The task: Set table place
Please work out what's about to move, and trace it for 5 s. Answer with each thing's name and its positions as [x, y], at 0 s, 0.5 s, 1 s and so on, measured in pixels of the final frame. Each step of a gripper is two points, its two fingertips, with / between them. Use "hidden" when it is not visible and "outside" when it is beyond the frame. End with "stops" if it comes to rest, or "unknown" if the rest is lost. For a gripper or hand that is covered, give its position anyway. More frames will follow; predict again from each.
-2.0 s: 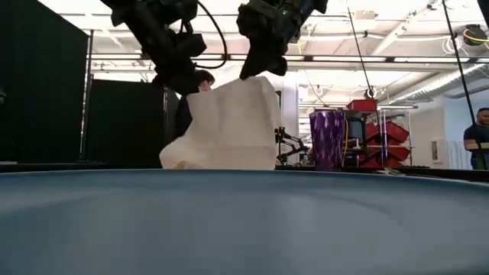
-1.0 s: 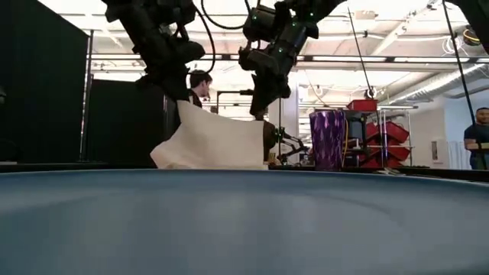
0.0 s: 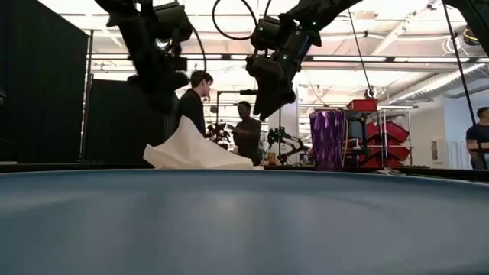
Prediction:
white cloth napkin: [194, 150] [194, 150] [194, 150] [194, 150] [194, 150] [194, 150] [197, 150] [201, 151] [201, 151] [202, 154] [202, 157]
left gripper: [163, 115]/[176, 113] [141, 110]/[156, 108] [134, 105]/[148, 102] [150, 97]/[161, 93] [164, 87]/[172, 80] [167, 83]/[175, 75] [167, 84]/[175, 76] [166, 99]/[174, 92] [163, 136]/[173, 131] [162, 147]/[169, 144] [161, 158]/[166, 156]
right gripper: [254, 114]/[262, 120] [247, 137]/[258, 146] [244, 152]/[256, 162] [241, 154]/[253, 165] [236, 158]/[246, 163] [238, 155]/[242, 158] [241, 150]/[246, 154] [245, 143]/[254, 150] [254, 125]/[266, 131] [252, 135]/[262, 142] [249, 145]/[258, 153]

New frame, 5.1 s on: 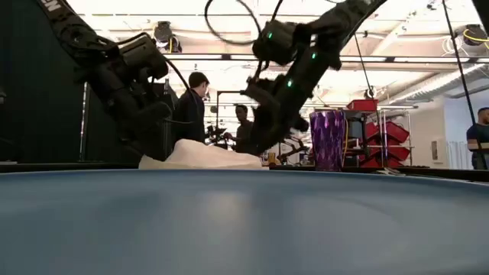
white cloth napkin: [202, 157] [202, 157] [202, 157] [202, 157] [202, 158] [205, 158] [213, 159] [215, 161] [217, 161] [219, 162] [214, 162]
left gripper: [160, 160]/[165, 159] [160, 161]/[164, 160] [160, 161]/[164, 160] [160, 161]/[164, 160] [160, 161]/[164, 160] [163, 157]/[167, 156] [156, 156]/[167, 150] [156, 136]/[170, 129] [174, 151]/[184, 144] [171, 163]/[186, 160] [158, 165]/[177, 162]
right gripper: [248, 147]/[257, 155] [238, 151]/[253, 159] [237, 151]/[253, 158] [239, 154]/[250, 163] [243, 158]/[249, 162] [251, 155]/[255, 158] [268, 160]/[271, 162] [260, 159]/[264, 161] [255, 148]/[267, 150] [240, 154]/[253, 157] [237, 159]/[251, 162]

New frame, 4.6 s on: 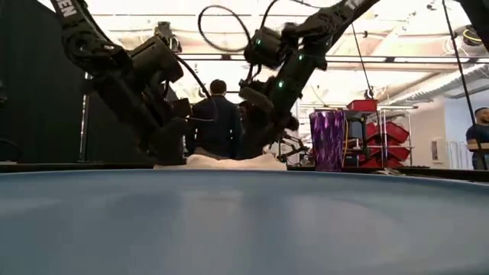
white cloth napkin: [219, 163] [212, 162] [212, 162] [217, 163] [224, 162] [225, 162] [223, 162] [220, 162] [211, 162] [202, 161] [200, 161]
left gripper: [170, 165]/[186, 163] [155, 164]/[175, 162] [147, 148]/[165, 145] [143, 121]/[154, 118] [143, 125]/[154, 121] [144, 126]/[154, 122] [144, 126]/[154, 123] [144, 127]/[154, 123] [144, 132]/[156, 129] [144, 138]/[157, 135] [149, 146]/[162, 143]
right gripper: [236, 157]/[249, 159] [237, 160]/[252, 163] [239, 162]/[257, 165] [241, 163]/[263, 166] [269, 164]/[282, 167] [238, 118]/[245, 125] [228, 141]/[239, 146] [219, 163]/[232, 167] [215, 156]/[227, 160] [212, 150]/[223, 154] [212, 148]/[222, 153]

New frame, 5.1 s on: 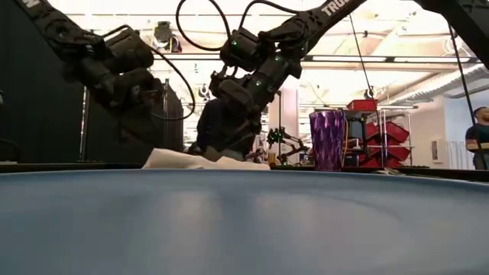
white cloth napkin: [200, 161] [200, 161] [201, 162] [195, 160] [186, 159] [179, 160] [179, 161] [179, 161] [173, 161] [145, 161] [118, 161]
left gripper: [150, 147]/[163, 144] [149, 147]/[163, 145] [149, 152]/[159, 151] [146, 146]/[153, 144] [135, 144]/[141, 141] [113, 153]/[123, 151] [112, 161]/[127, 158] [143, 159]/[158, 157] [163, 158]/[179, 157] [139, 158]/[155, 157] [115, 158]/[131, 158]
right gripper: [212, 148]/[222, 153] [212, 149]/[222, 153] [212, 149]/[222, 154] [212, 149]/[221, 154] [215, 153]/[226, 158] [220, 159]/[234, 163] [222, 157]/[234, 161] [223, 152]/[233, 156] [227, 146]/[233, 151] [236, 142]/[243, 146] [245, 137]/[252, 141]

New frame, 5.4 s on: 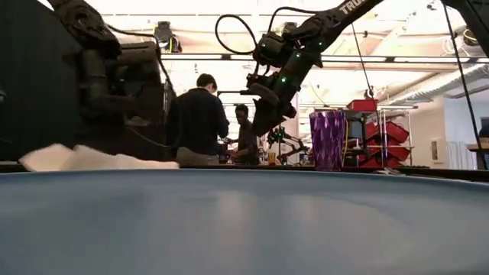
white cloth napkin: [96, 161] [38, 163] [5, 166] [2, 167] [20, 167] [36, 165] [35, 164] [34, 164] [22, 165] stops
left gripper: [96, 158]/[112, 158] [28, 150]/[42, 153] outside outside [8, 162]/[23, 161] [11, 156]/[26, 155] [2, 148]/[14, 146] outside outside outside outside
right gripper: [253, 133]/[259, 137] [254, 135]/[261, 138] [250, 132]/[257, 137] [217, 108]/[227, 115] [131, 60]/[141, 82] [97, 91]/[110, 115] [129, 104]/[145, 127] [161, 121]/[170, 140] [167, 121]/[175, 136] [171, 114]/[179, 128] [174, 110]/[183, 123]

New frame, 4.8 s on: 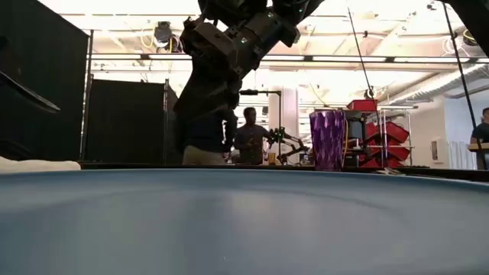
right gripper: [173, 110]/[182, 123] [174, 111]/[184, 123] [175, 112]/[185, 124] [178, 115]/[188, 126] [180, 116]/[190, 128] [180, 116]/[190, 128] [182, 118]/[192, 129] [184, 119]/[194, 130] [187, 120]/[197, 132] stops

